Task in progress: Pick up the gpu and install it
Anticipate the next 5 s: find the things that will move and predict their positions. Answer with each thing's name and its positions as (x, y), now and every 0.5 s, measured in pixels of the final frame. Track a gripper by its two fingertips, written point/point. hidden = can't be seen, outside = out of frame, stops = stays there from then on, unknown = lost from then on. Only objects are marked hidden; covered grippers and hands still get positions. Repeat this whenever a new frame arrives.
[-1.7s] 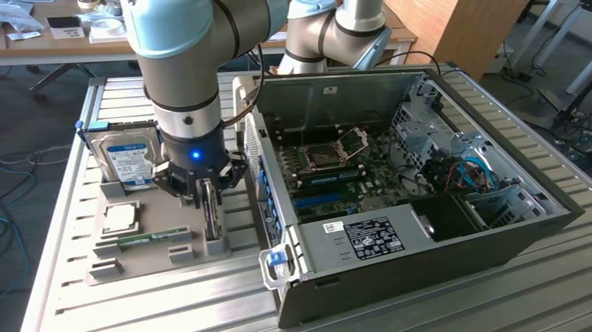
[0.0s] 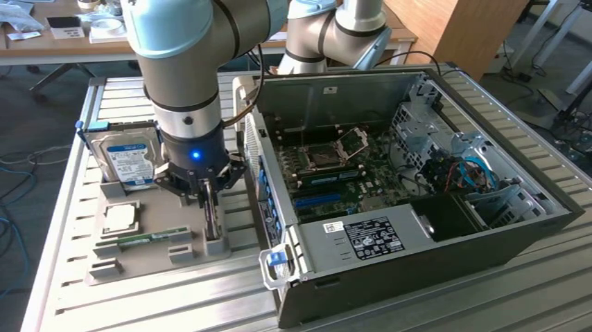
graphics card: (210, 198) (210, 198) (210, 198) (210, 197) (209, 193) (208, 188) (206, 181) (204, 173) (203, 164) (201, 155) (199, 146)
gripper: (215, 204)/(205, 206) (215, 204)/(205, 206) (215, 204)/(205, 206) (215, 204)/(205, 206) (214, 200)/(204, 202) (213, 194)/(203, 196) (212, 187)/(201, 189) (211, 179)/(200, 181) (209, 170)/(198, 172) (208, 160)/(196, 162) (207, 152)/(194, 154)

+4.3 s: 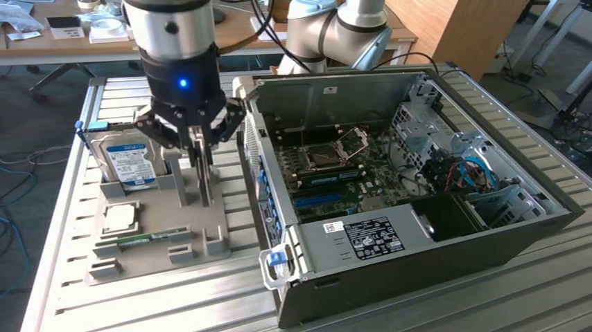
graphics card: (202, 159) (200, 150) (198, 141) (197, 133) (196, 125) (194, 117) (193, 109) (192, 106) stops
gripper: (209, 164)/(197, 166) (207, 155)/(195, 157) (206, 148)/(194, 150) (205, 139)/(192, 141) (203, 129)/(190, 131) (202, 122)/(189, 124) (201, 115)/(187, 117) (201, 112)/(187, 113) stops

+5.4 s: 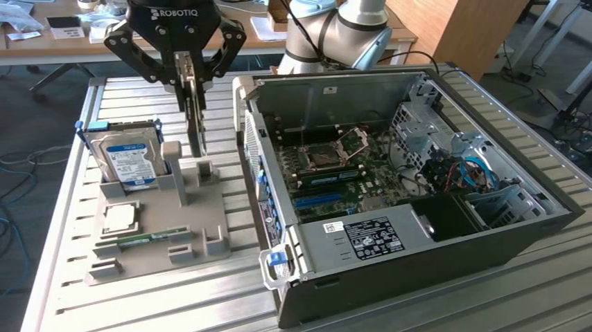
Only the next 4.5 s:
graphics card: (192, 101) (194, 101) (197, 101) (203, 101) (208, 100) (213, 100) (221, 99) (230, 98) (239, 98) (247, 97)
gripper: (200, 109)/(186, 111) (201, 109)/(187, 111) (203, 109)/(189, 110) (206, 109)/(192, 110) (211, 108)/(197, 110) (218, 107)/(204, 109) (224, 106)/(211, 107) (232, 105)/(219, 106) (241, 103)/(228, 105) (249, 102)/(236, 103)

